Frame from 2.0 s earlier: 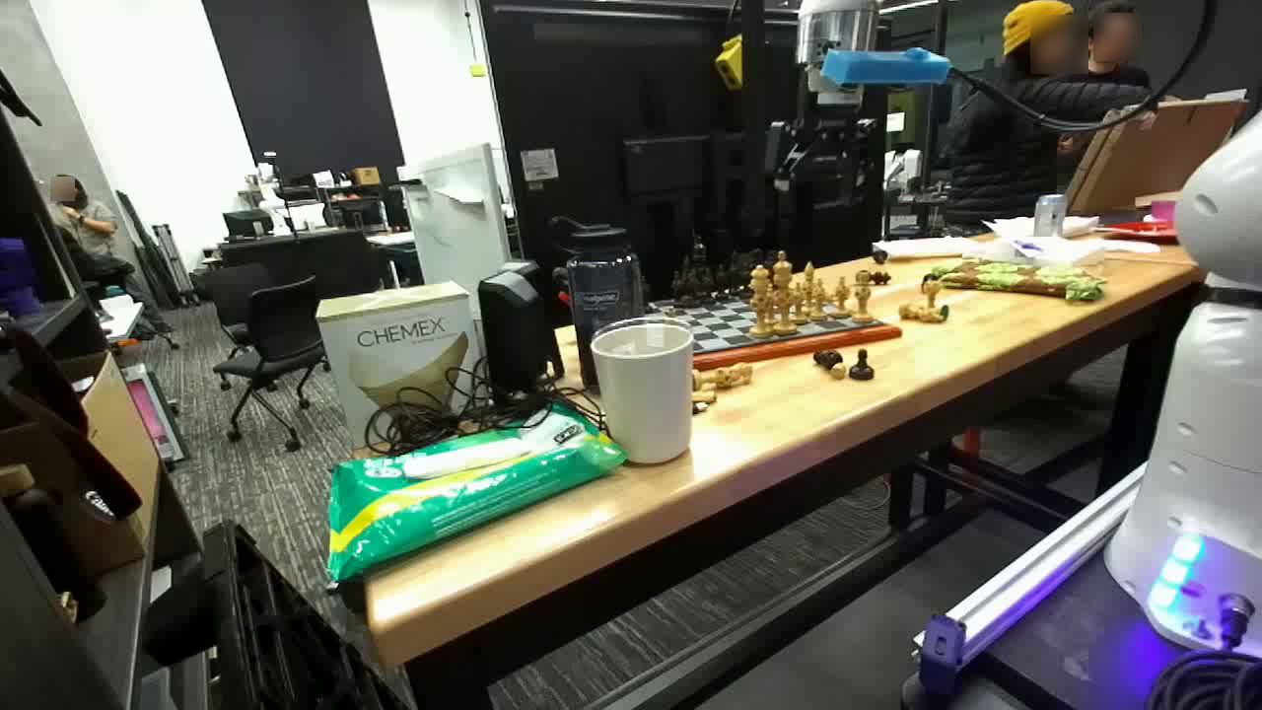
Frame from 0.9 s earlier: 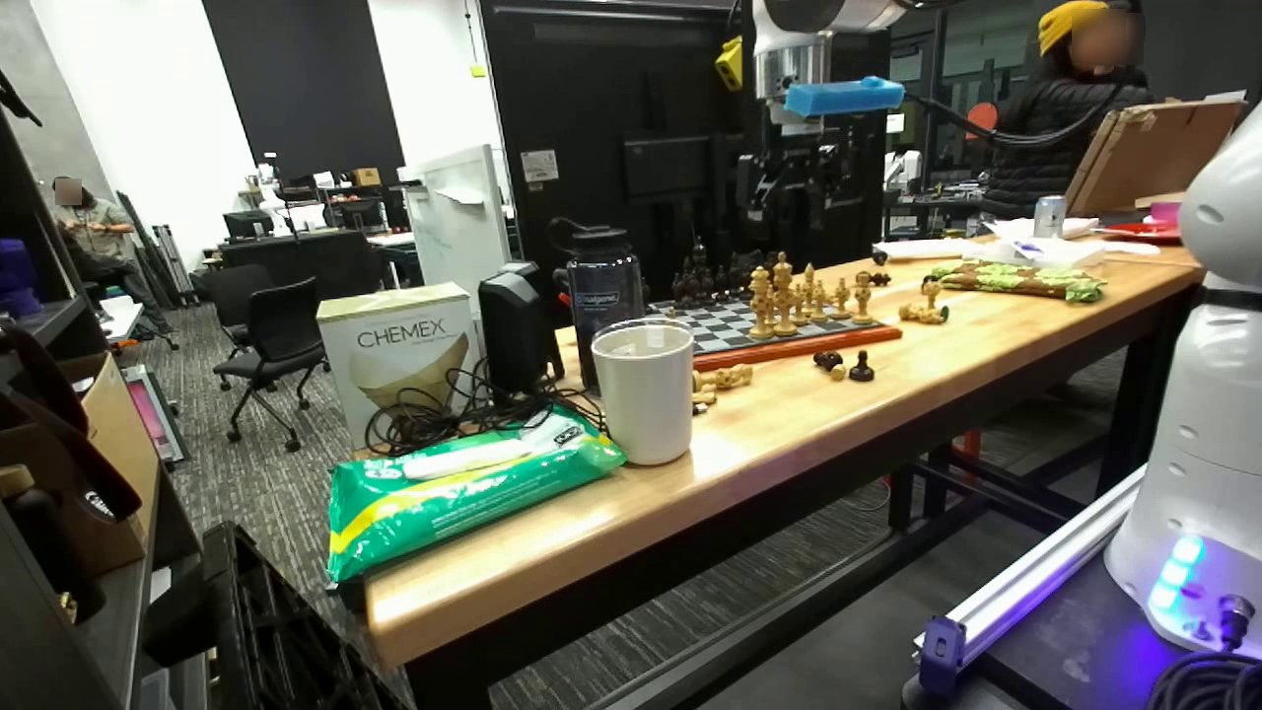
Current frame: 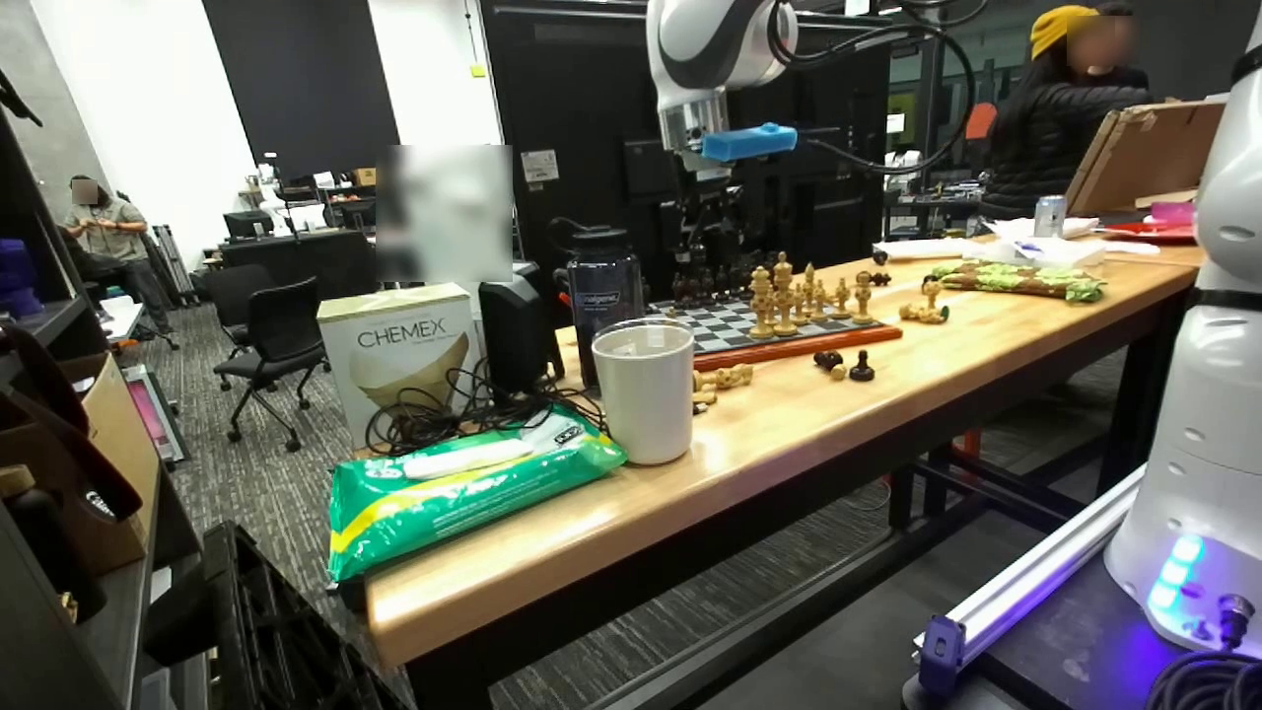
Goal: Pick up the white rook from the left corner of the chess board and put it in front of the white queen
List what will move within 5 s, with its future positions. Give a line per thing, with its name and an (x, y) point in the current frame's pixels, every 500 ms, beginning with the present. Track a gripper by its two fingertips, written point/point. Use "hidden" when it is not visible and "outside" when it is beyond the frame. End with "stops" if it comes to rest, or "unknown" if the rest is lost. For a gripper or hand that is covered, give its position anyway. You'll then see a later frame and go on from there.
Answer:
white wooden rook: hidden hidden hidden hidden hidden hidden hidden hidden (694, 293) (713, 286) (728, 291)
gripper: (735, 265)/(695, 280) (709, 279)/(673, 290) (702, 290)/(666, 299) (704, 302)/(669, 311) (703, 311)/(669, 320) (696, 324)/(679, 329) (692, 328)/(684, 330) (694, 314)/(686, 317) (704, 280)/(696, 284) (727, 273)/(718, 277) (744, 273)/(735, 277)

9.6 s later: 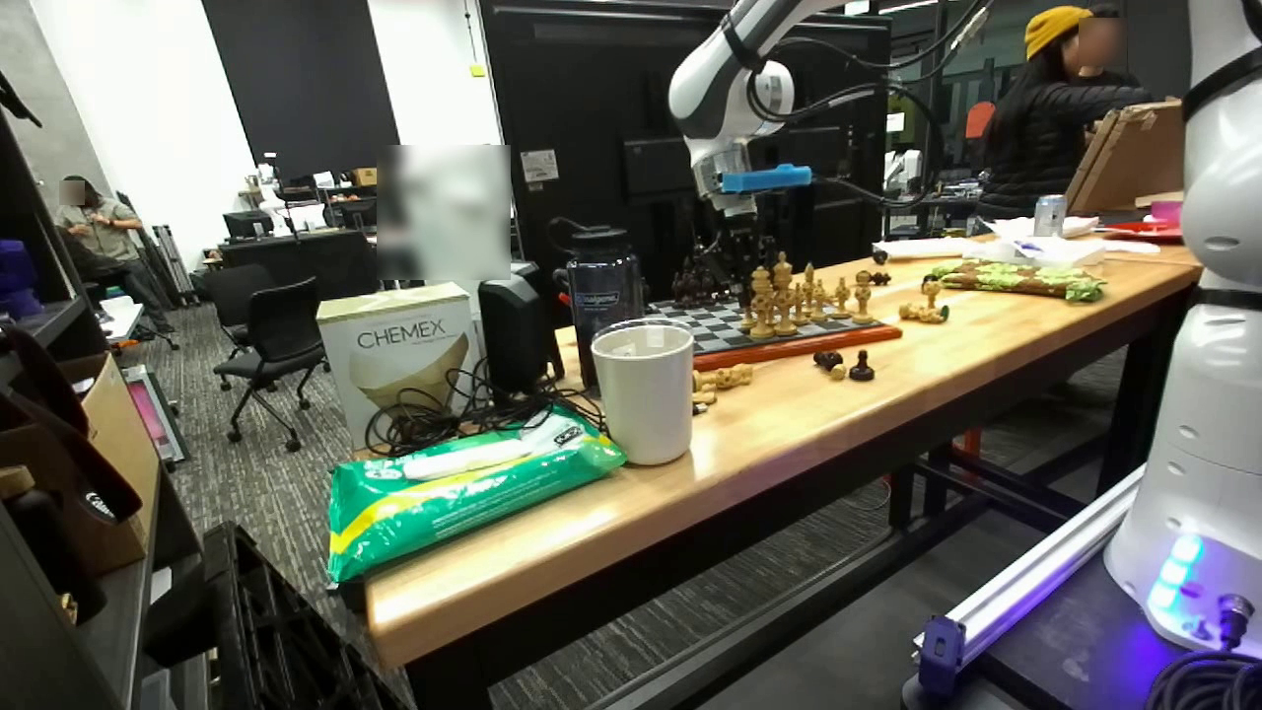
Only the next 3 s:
gripper: (759, 305)/(748, 308) (758, 303)/(748, 306) (766, 299)/(739, 306) (771, 291)/(731, 302) (770, 289)/(729, 299) (765, 269)/(724, 278) (760, 229)/(718, 238)

